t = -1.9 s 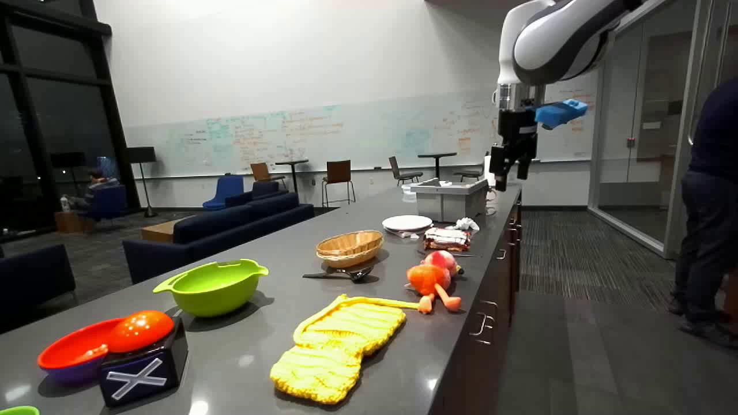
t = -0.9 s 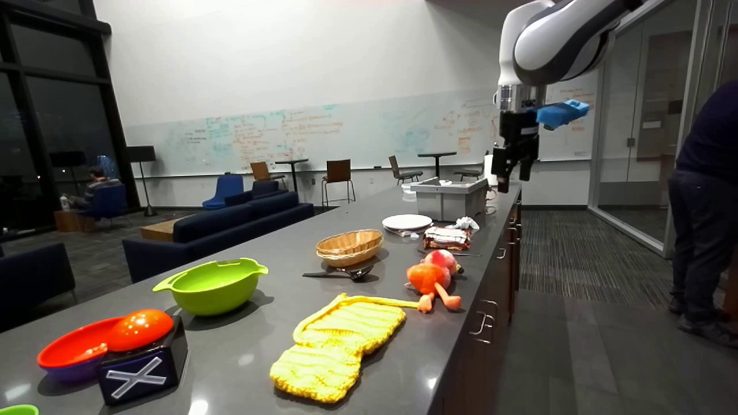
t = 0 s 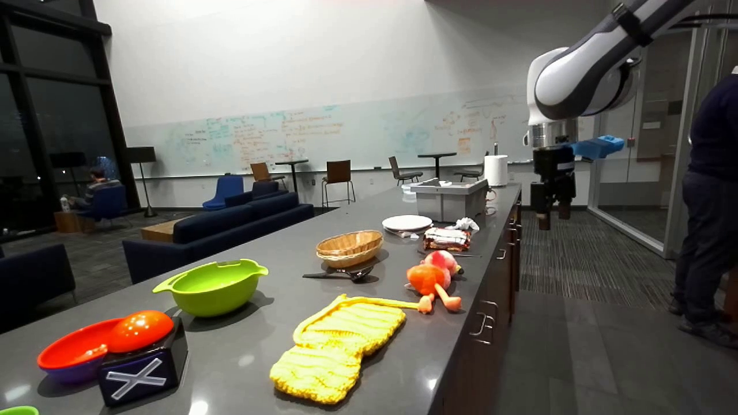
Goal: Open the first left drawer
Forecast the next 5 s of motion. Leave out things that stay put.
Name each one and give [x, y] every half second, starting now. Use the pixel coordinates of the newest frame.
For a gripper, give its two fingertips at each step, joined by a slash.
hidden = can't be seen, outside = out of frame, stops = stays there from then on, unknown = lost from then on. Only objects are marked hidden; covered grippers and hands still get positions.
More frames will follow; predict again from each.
gripper: [563, 221]/[546, 230] [573, 251]/[552, 254] [579, 279]/[552, 274] [580, 298]/[547, 283] [576, 303]/[543, 285] [582, 306]/[546, 286] [596, 307]/[556, 279] [599, 297]/[557, 265] [566, 299]/[535, 263] [539, 304]/[518, 270] [529, 305]/[513, 271]

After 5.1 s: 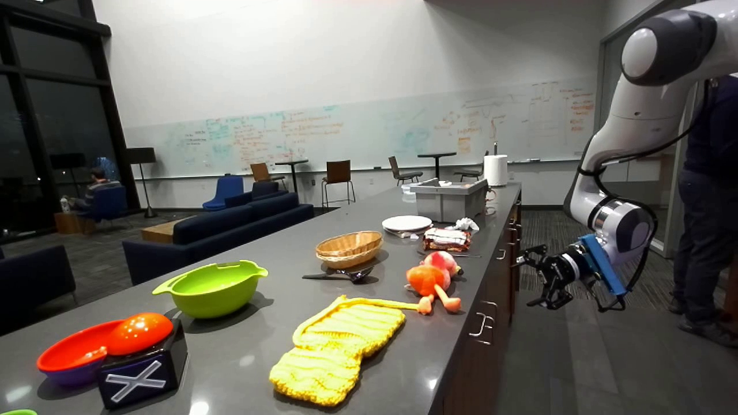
gripper: [529, 305]/[512, 271] [529, 305]/[512, 271] [520, 303]/[510, 269] [522, 316]/[516, 282] [509, 319]/[511, 287] [500, 326]/[503, 295] [498, 327]/[501, 297] [497, 322]/[499, 296] [498, 323]/[500, 298] [498, 329]/[501, 304] [494, 332]/[499, 306]

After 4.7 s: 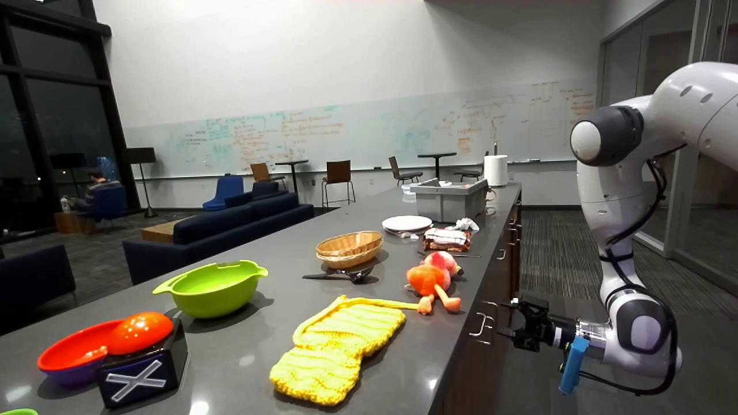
wooden drawer with metal handle: [468, 341] [468, 341] [468, 341] [468, 341] [468, 341] [468, 341] [468, 341] [468, 341] [470, 342] [479, 344] [485, 346]
gripper: [497, 330]/[501, 304] [493, 334]/[498, 308] [489, 338]/[492, 313] [484, 342]/[485, 317] [481, 337]/[482, 313] [478, 333]/[478, 316] [475, 325]/[475, 320] [475, 324]/[475, 320] [479, 325]/[479, 321] [492, 328]/[492, 323] [505, 328]/[505, 324]

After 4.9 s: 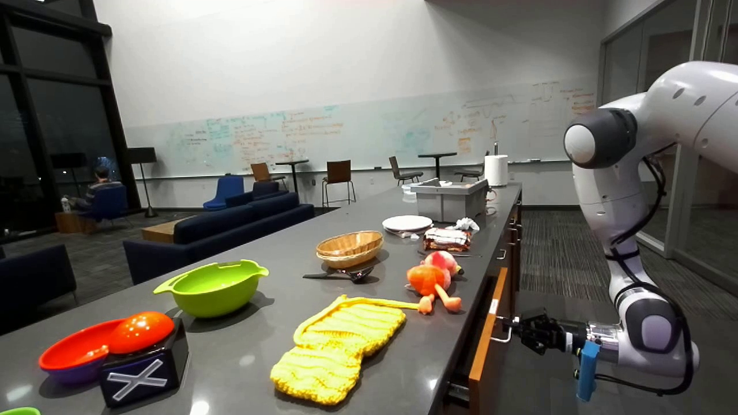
gripper: [503, 328]/[503, 324] [513, 327]/[513, 323] [532, 321]/[532, 316] [541, 322]/[540, 313] [541, 324]/[540, 304] [538, 319]/[539, 297] [535, 319]/[537, 297] [535, 336]/[533, 314] [538, 336]/[532, 317] [540, 322]/[531, 309] [545, 312]/[534, 307]

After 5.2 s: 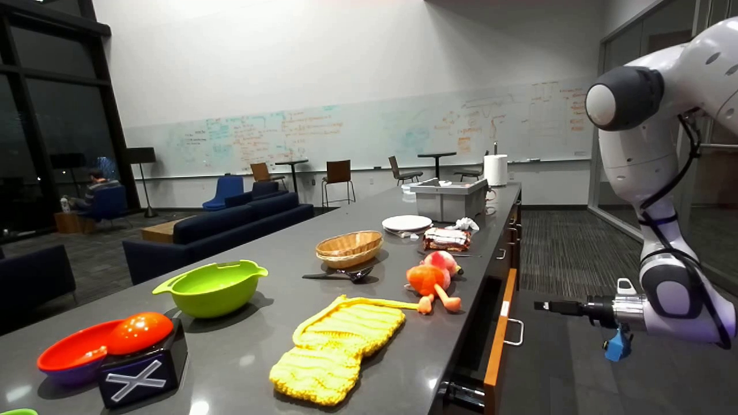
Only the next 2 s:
gripper: [546, 308]/[535, 307] [548, 274]/[536, 279] [553, 265]/[542, 272] stops

